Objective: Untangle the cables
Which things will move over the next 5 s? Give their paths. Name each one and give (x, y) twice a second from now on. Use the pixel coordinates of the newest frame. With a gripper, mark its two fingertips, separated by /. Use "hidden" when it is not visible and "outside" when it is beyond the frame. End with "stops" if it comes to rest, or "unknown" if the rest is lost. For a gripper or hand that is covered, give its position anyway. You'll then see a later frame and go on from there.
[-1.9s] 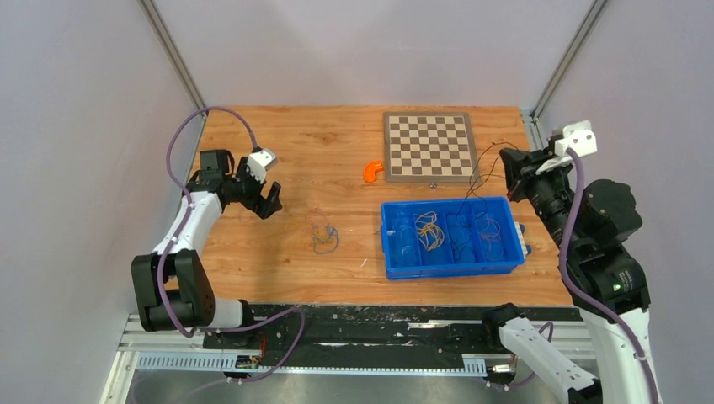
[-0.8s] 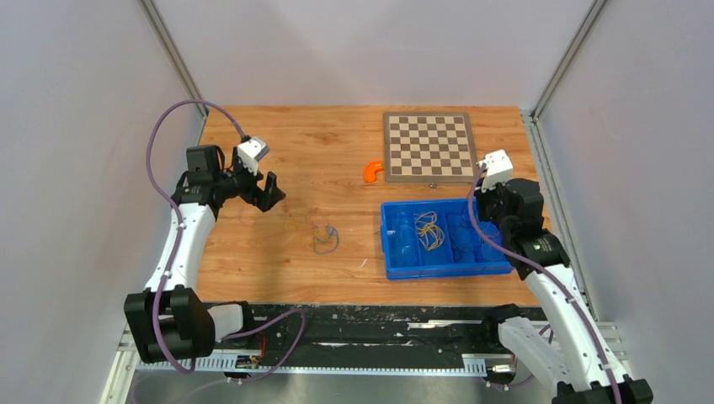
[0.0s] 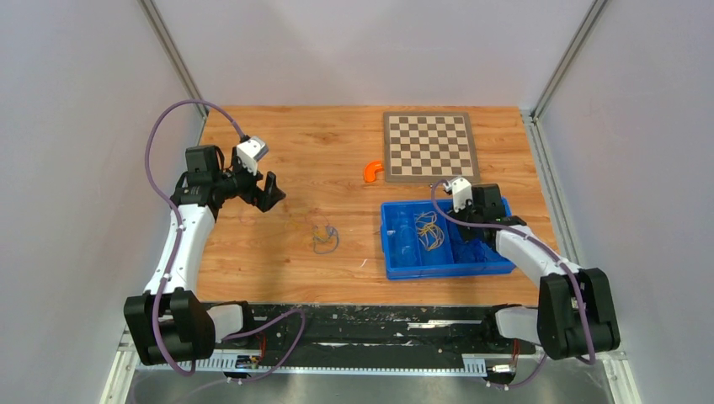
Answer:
robot's right gripper: (458, 229)/(459, 228) (453, 226)/(461, 222) (452, 218)/(472, 206) (465, 220)/(478, 212) (461, 215)/(470, 208) (459, 218)/(466, 212) (451, 212)/(451, 211) (444, 220)/(445, 220) (447, 218)/(448, 218) (455, 214)/(456, 214) (455, 224)/(456, 223)

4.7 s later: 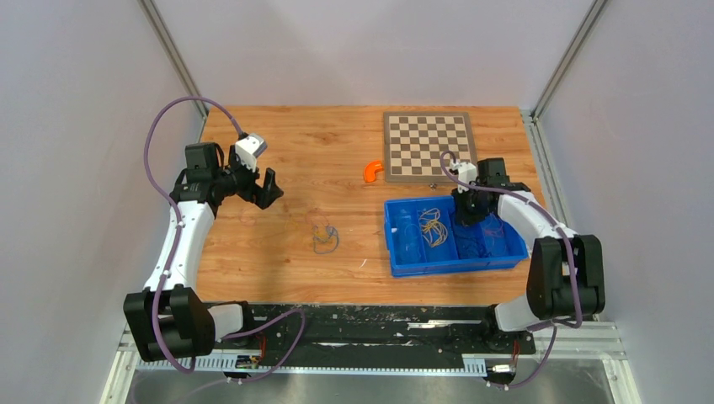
blue cable: (326, 239) (326, 239) (326, 239) (326, 239) (326, 239) (326, 239) (326, 239) (326, 239) (326, 239) (327, 236) (323, 220)
robot's left gripper: (260, 176)/(282, 192) (260, 177)/(282, 192) (260, 177)/(282, 192) (260, 177)/(282, 192) (260, 177)/(283, 192) (261, 178)/(283, 193) (261, 178)/(283, 193) (261, 188)/(281, 204) (295, 210)/(298, 235) (309, 233)/(308, 238) (310, 213)/(310, 213)
robot's right gripper: (456, 222)/(456, 222) (456, 224)/(457, 224) (454, 211)/(469, 206) (454, 223)/(469, 215) (450, 235)/(458, 230) (458, 232)/(459, 232) (456, 241)/(457, 240) (447, 222)/(466, 206) (386, 220)/(397, 205) (360, 223)/(372, 212) (337, 230)/(349, 214)

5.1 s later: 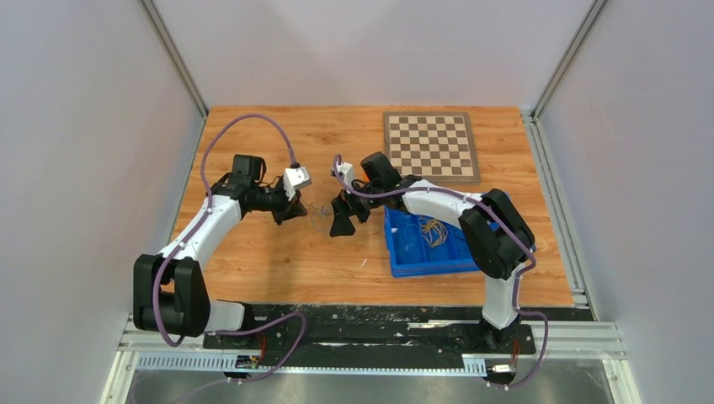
blue cable: (321, 214) (321, 213) (320, 212) (316, 205) (323, 184) (334, 180) (333, 182) (372, 146) (385, 143) (375, 169) (369, 184)
yellow cable: (317, 213) (317, 210) (317, 206) (308, 199) (277, 186) (268, 192) (266, 206) (245, 220) (237, 223) stops
thin red cable: (318, 214) (318, 211) (318, 207) (310, 200) (279, 190) (269, 195) (263, 209) (244, 222) (239, 225) stops
robot's left gripper: (306, 213)/(306, 213) (306, 212)/(306, 212) (308, 212)/(308, 212) (292, 199)/(292, 199) (266, 191)/(266, 191) (252, 208)/(252, 208) (244, 221)/(244, 221) (226, 233)/(226, 233) (222, 211)/(244, 221) (294, 179)/(307, 214) (363, 191)/(367, 225)
robot's right gripper: (332, 233)/(343, 216) (331, 228)/(341, 215) (326, 224)/(331, 214) (339, 224)/(339, 223) (389, 188)/(389, 188) (410, 169)/(410, 168) (405, 157)/(405, 157) (415, 117)/(415, 117) (411, 116)/(411, 115) (377, 143)/(377, 142) (369, 147)/(369, 146)

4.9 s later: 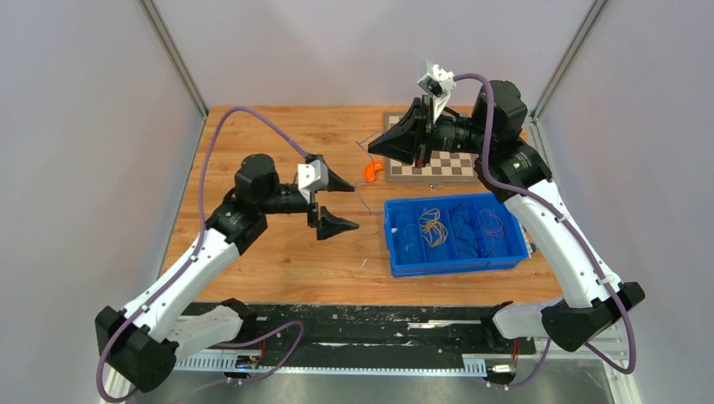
blue cable: (369, 185) (365, 177) (358, 187) (364, 197) (369, 198) (371, 192) (365, 169) (374, 183) (453, 210) (446, 225) (424, 234)
robot's left gripper: (354, 190)/(358, 224) (370, 206)/(370, 206) (369, 195)/(369, 195) (378, 192)/(378, 192) (378, 199)/(378, 199) (381, 187)/(381, 187) (369, 157)/(369, 157) (375, 198)/(377, 199) (321, 187)/(336, 196) (313, 191)/(331, 200) (308, 193)/(328, 201)
robot's right gripper: (369, 147)/(369, 146) (387, 129)/(387, 129) (388, 225)/(394, 205) (386, 211)/(394, 168) (365, 212)/(367, 172) (353, 223)/(354, 193) (365, 189)/(365, 188) (380, 182)/(380, 181) (476, 177)/(476, 176) (426, 207)/(427, 207) (399, 219)/(400, 219)

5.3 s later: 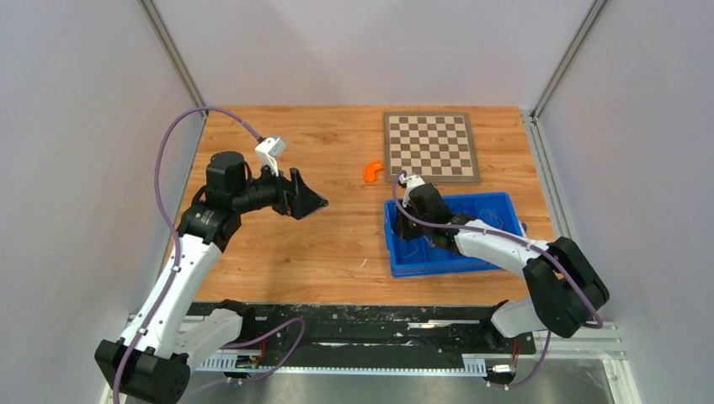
yellow cable: (236, 223) (236, 223) (236, 223) (247, 221) (273, 217) (300, 212) (318, 204) (320, 191) (323, 177) (324, 169) (324, 162)
thin red cable: (239, 225) (239, 225) (239, 225) (249, 224) (275, 221) (301, 218) (318, 213) (319, 206) (320, 199) stops
robot's left gripper: (307, 192)/(327, 200) (304, 189)/(324, 197) (302, 189)/(322, 198) (233, 202)/(259, 202) (246, 232)/(246, 232) (302, 217)/(302, 217) (320, 223)/(320, 223) (296, 207)/(298, 213) (290, 198)/(301, 225) (327, 188)/(334, 220) (337, 208)/(337, 208)
robot's right gripper: (393, 229)/(394, 229) (388, 238)/(393, 237) (383, 230)/(397, 227) (374, 220)/(396, 199) (369, 226)/(384, 199) (353, 227)/(360, 201) (319, 226)/(321, 199) (321, 199)/(322, 198) (326, 181)/(326, 180) (321, 190)/(321, 189) (321, 190)/(321, 189)

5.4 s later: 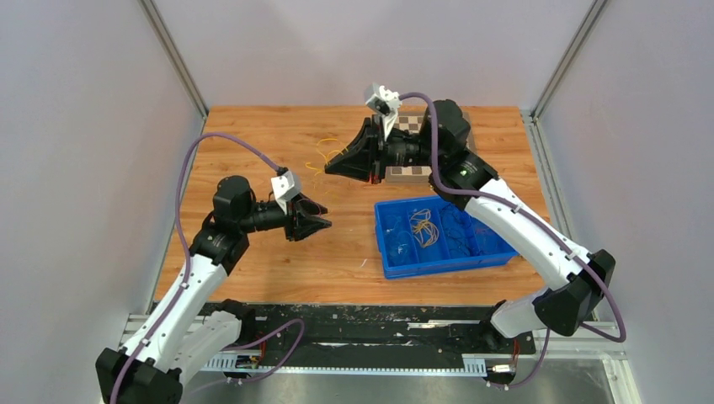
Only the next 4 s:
yellow cable: (324, 156) (377, 150) (442, 172) (438, 210) (431, 218) (429, 224) (427, 236) stops
thin red cable: (325, 199) (329, 228) (332, 234) stops
robot's left gripper: (326, 209)/(331, 222) (287, 217)/(297, 229) (281, 213)/(297, 233) (281, 211)/(297, 231) stops
robot's right gripper: (325, 168)/(325, 167) (366, 107)/(366, 106) (431, 152)/(432, 151) (437, 196)/(438, 195) (428, 198)/(428, 198) (421, 189)/(422, 189) (421, 222)/(422, 222) (413, 224)/(426, 223) (398, 211)/(422, 199)

